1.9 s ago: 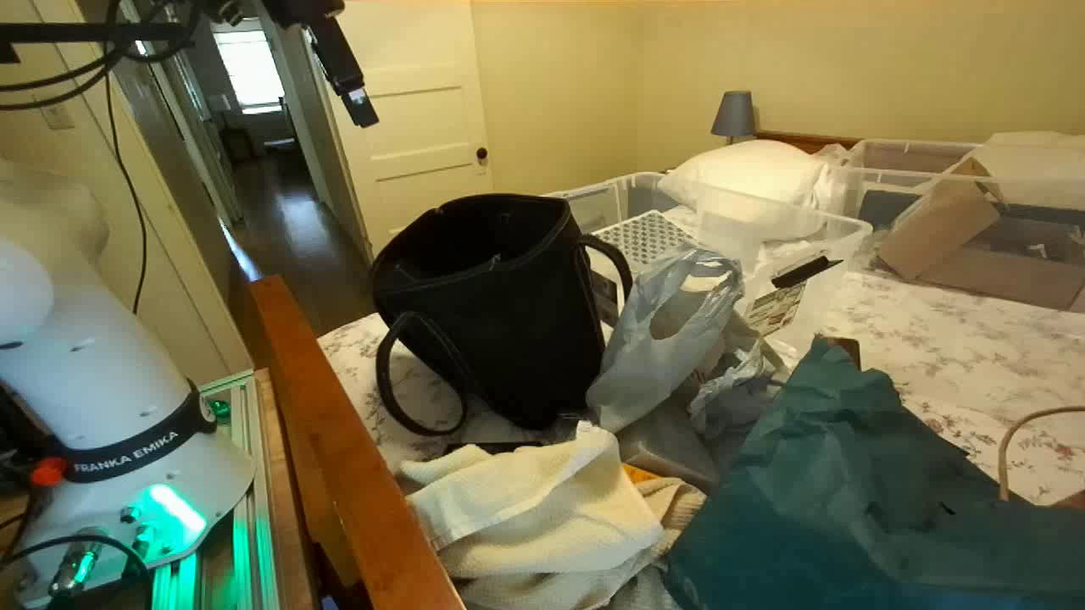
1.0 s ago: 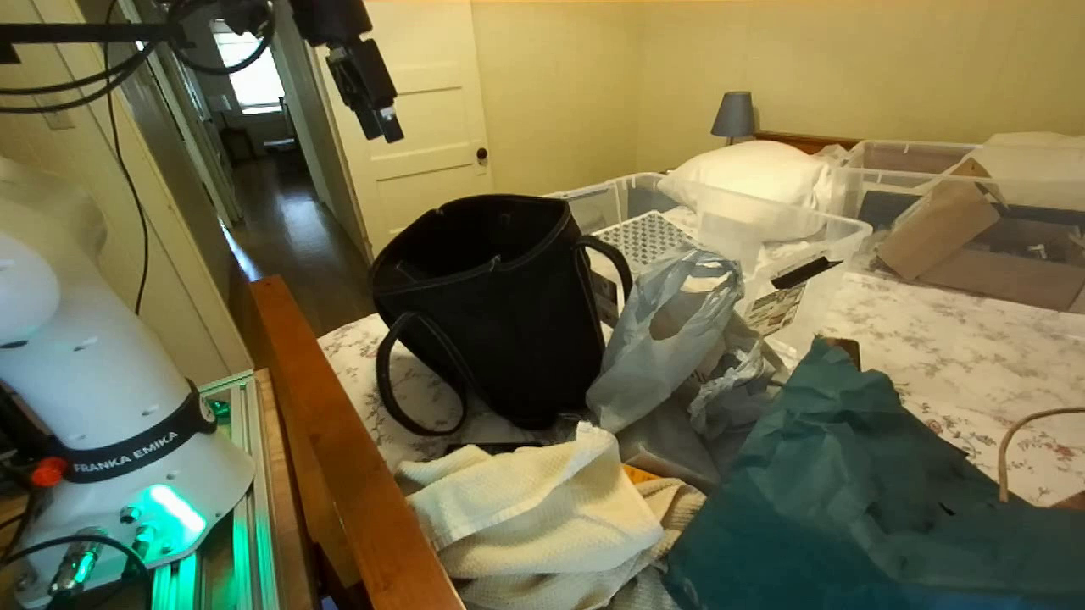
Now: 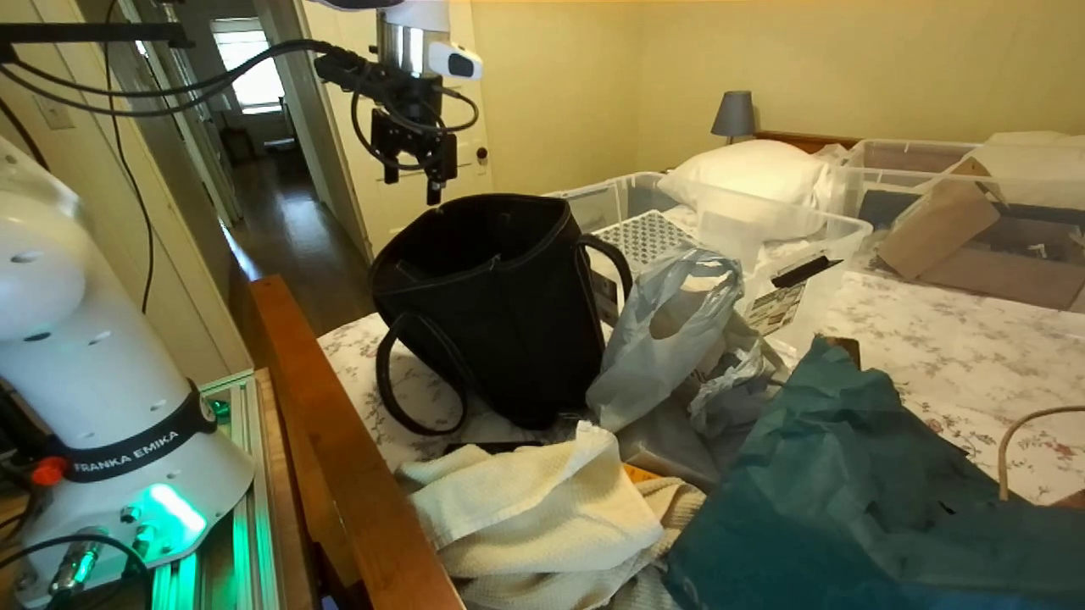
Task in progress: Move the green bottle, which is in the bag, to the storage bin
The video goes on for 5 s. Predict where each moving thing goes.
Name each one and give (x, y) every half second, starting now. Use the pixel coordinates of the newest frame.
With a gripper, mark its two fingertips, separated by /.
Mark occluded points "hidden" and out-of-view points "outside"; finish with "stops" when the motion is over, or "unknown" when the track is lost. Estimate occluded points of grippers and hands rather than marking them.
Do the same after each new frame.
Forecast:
gripper: (434, 204)/(395, 185) (435, 206)/(397, 186) (433, 206)/(395, 187) (420, 217)/(382, 202) (448, 239)/(410, 227) (469, 269)/(432, 261) (495, 287)/(460, 282) (500, 287)/(465, 282) (525, 293)/(483, 298) (547, 303)/(502, 313) (566, 324)/(520, 337)

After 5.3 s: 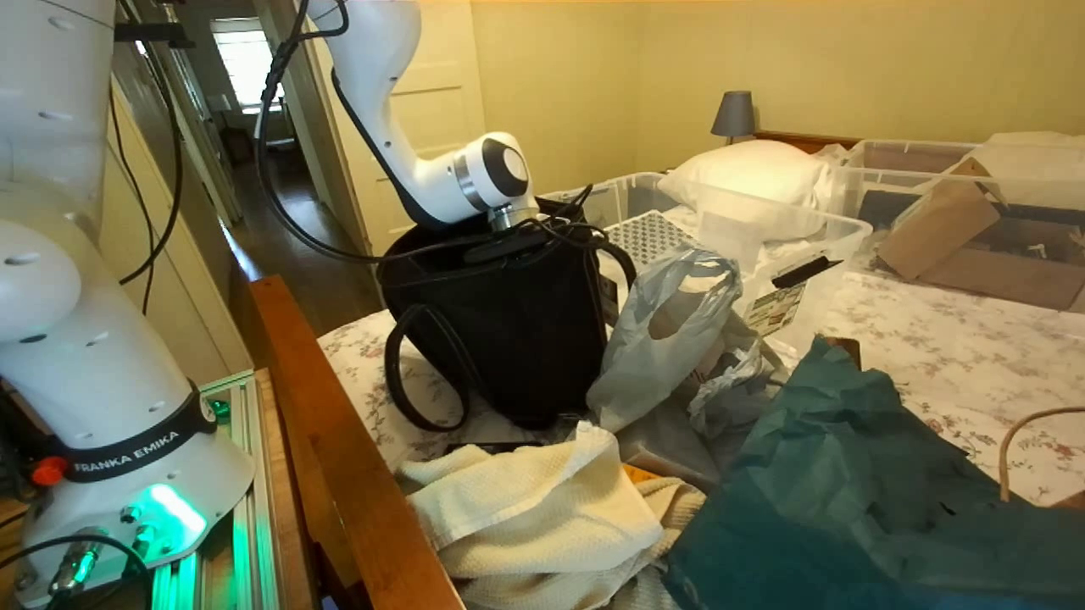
green bottle: hidden hidden hidden hidden hidden hidden (485, 240) (515, 189) (544, 137) (567, 138) (574, 139)
gripper: (572, 337)/(526, 349) (568, 351)/(537, 359) (557, 345)/(534, 350) (532, 334)/(510, 337) (507, 323)/(487, 324) (488, 293)/(472, 294) (487, 247)/(474, 249) (511, 193)/(498, 199) (551, 136)/(535, 145) (576, 136)/(559, 143) (581, 141)/(564, 148)

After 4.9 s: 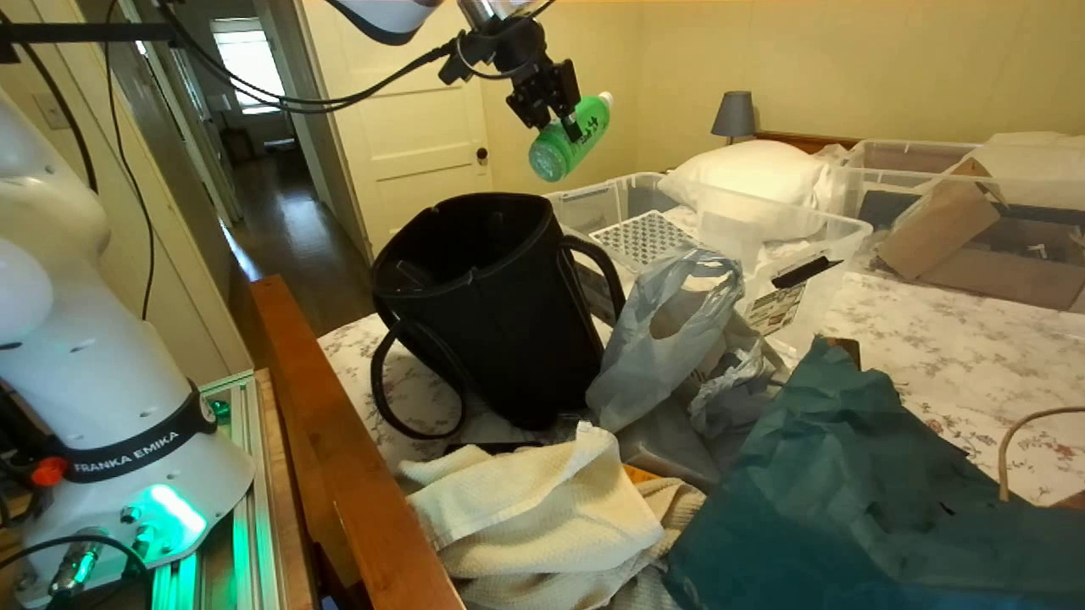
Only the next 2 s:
gripper: (578, 139)/(561, 145) (596, 141)/(579, 147) (618, 178)/(602, 184) (635, 195)/(610, 205) (642, 182)/(610, 194)

